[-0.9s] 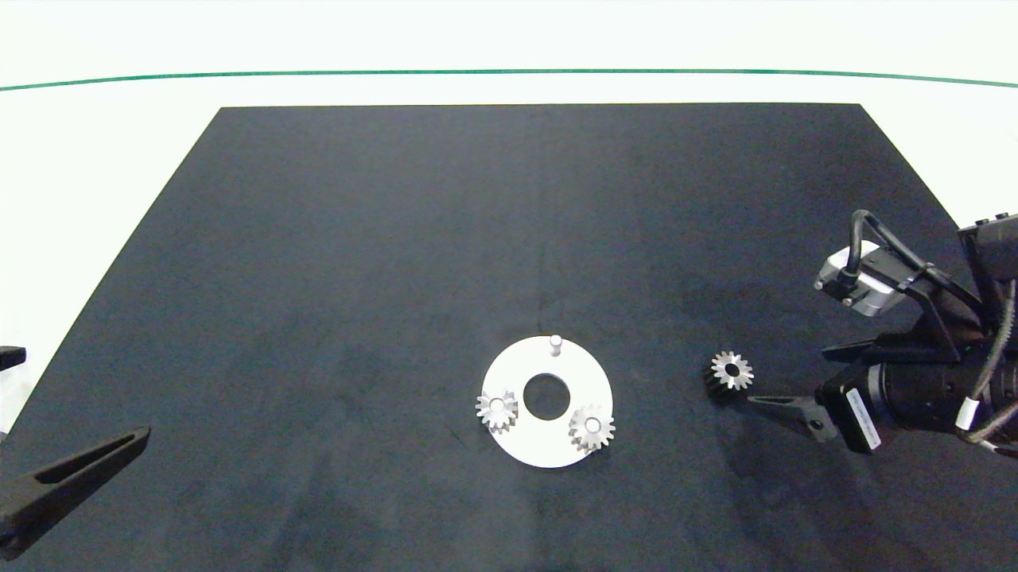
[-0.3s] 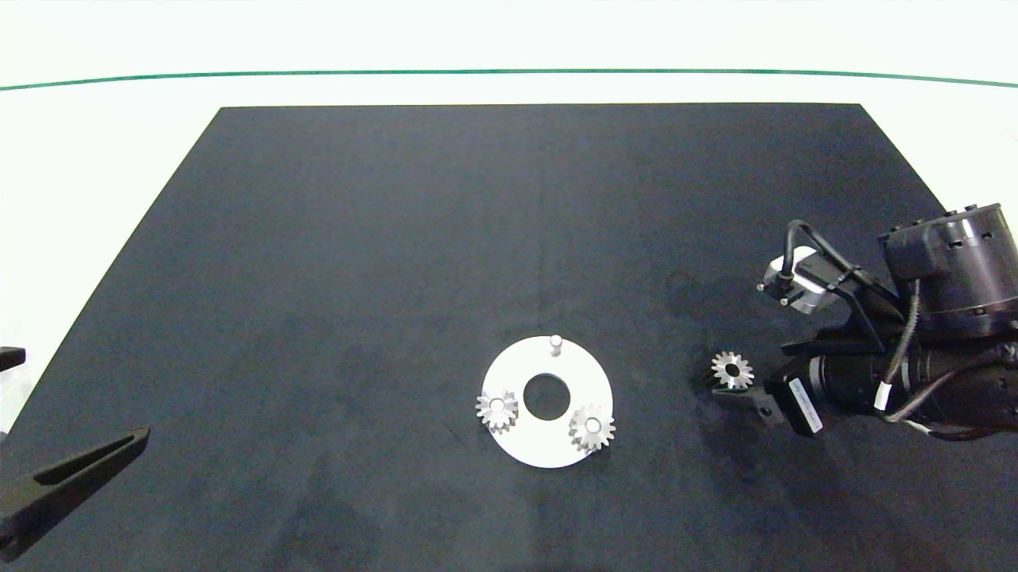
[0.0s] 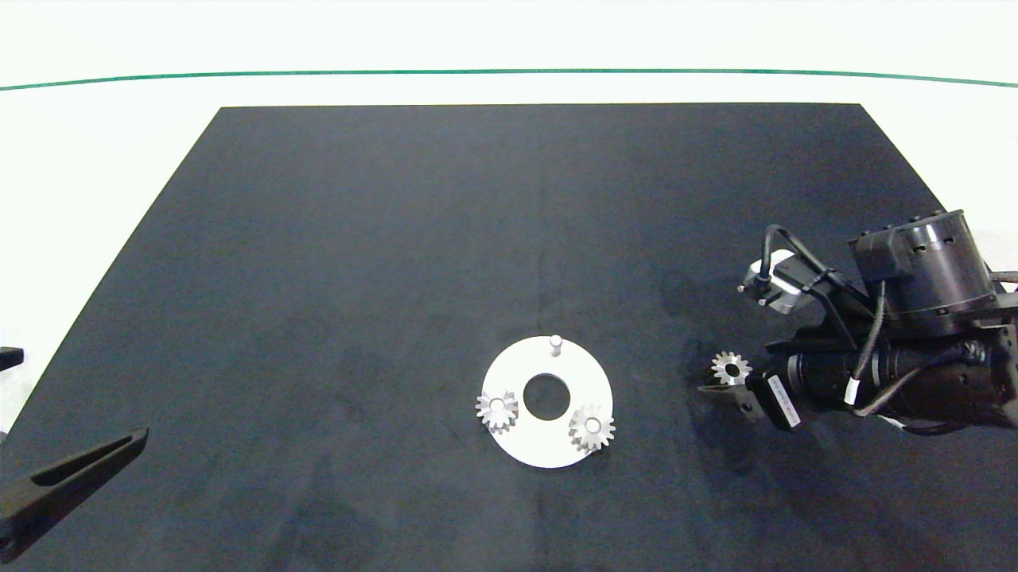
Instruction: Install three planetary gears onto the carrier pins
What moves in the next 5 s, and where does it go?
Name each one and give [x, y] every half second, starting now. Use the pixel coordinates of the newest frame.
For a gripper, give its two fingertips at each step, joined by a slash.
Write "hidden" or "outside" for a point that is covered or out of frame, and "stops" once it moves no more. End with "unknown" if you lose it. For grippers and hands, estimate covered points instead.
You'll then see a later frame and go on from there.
small silver planetary gear: [730, 370] [728, 369] [728, 369] [728, 367] [728, 366] [727, 365] [727, 365] [728, 363] [690, 345] [641, 323] [592, 326]
robot's left gripper: [12, 362]/[141, 440] [10, 362]/[139, 440] [8, 359]/[138, 438] [6, 357]/[136, 435] [5, 358]/[136, 436] [3, 357]/[133, 435] [1, 356]/[132, 435] [2, 357]/[133, 435] outside/[131, 433] stops
robot's right gripper: [707, 386]/[773, 343] [700, 383]/[758, 346] [704, 383]/[751, 353] [709, 379]/[747, 355] [710, 374]/[738, 357] [714, 372]/[732, 361] [720, 370]/[728, 365] [724, 369]/[726, 368] [718, 342]/[720, 340] [645, 310]/[647, 308] [592, 324]/[594, 321]

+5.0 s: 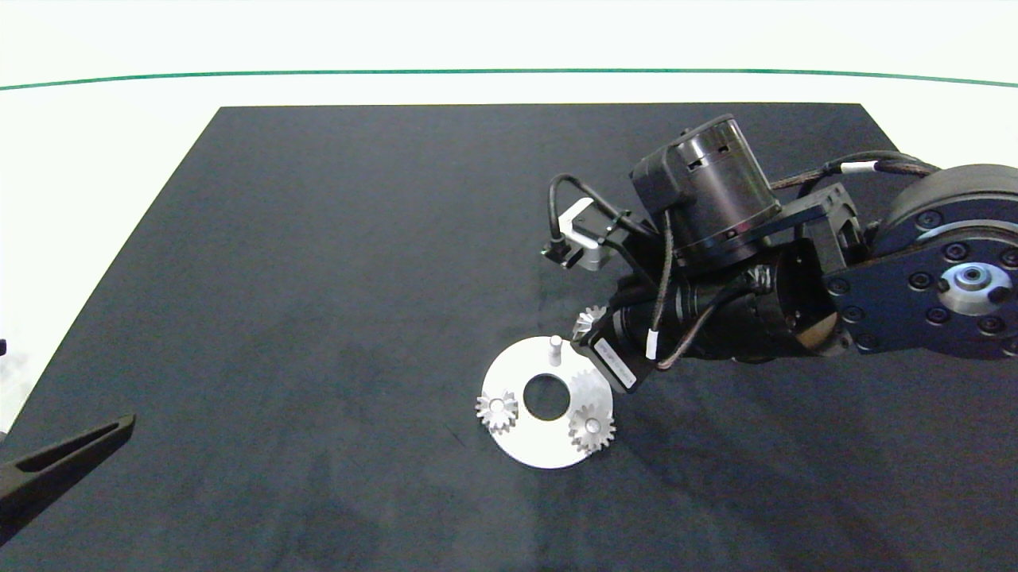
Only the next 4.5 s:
small silver planetary gear: [592, 326] [575, 336] [566, 331] [560, 329] [559, 330] [555, 331] [553, 332] [554, 335] stops
robot's left gripper: outside/[127, 428] outside/[126, 427] outside/[120, 428] outside/[116, 428] outside/[116, 428] outside/[116, 427] outside/[115, 426] outside/[114, 426] outside/[110, 427] outside/[96, 427]
robot's right gripper: [592, 324]/[594, 321] [575, 337]/[577, 335] [567, 332]/[569, 330] [558, 331]/[560, 329] [559, 332]/[561, 330] [553, 329]/[555, 326] [552, 331]/[554, 329] [523, 362]/[582, 303] [530, 352]/[590, 295] [717, 291]/[800, 237]

